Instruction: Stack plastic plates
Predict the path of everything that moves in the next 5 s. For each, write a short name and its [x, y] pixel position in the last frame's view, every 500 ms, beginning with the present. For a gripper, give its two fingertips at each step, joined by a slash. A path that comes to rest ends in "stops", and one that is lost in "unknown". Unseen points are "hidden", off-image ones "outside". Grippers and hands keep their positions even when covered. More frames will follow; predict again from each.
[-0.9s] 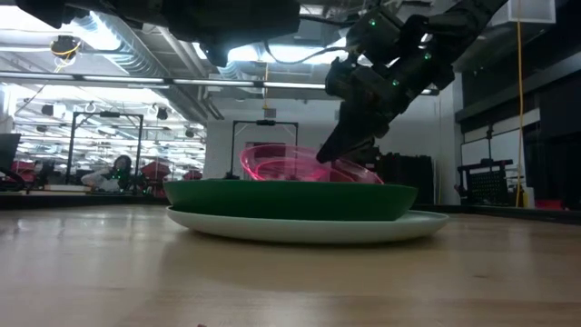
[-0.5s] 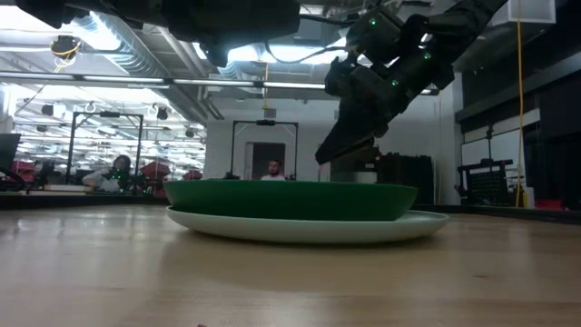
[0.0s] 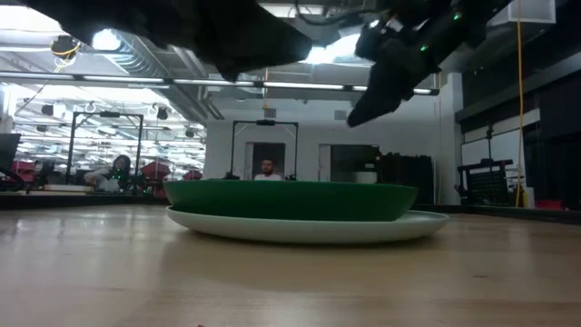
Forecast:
robot's left gripper: [308, 52]/[310, 46] [300, 72]/[300, 68] [253, 81]/[253, 78] [210, 88]/[209, 84] [181, 93]/[179, 88] [164, 78]/[161, 72] [158, 73]/[155, 67] [156, 85]/[153, 79] stops
robot's right gripper: [345, 121]/[345, 124] [375, 113]/[375, 115] [394, 87]/[393, 91] [391, 93]/[389, 96] [414, 77]/[413, 78] [435, 81]/[434, 82] [445, 98]/[445, 98] [444, 104]/[444, 105] stops

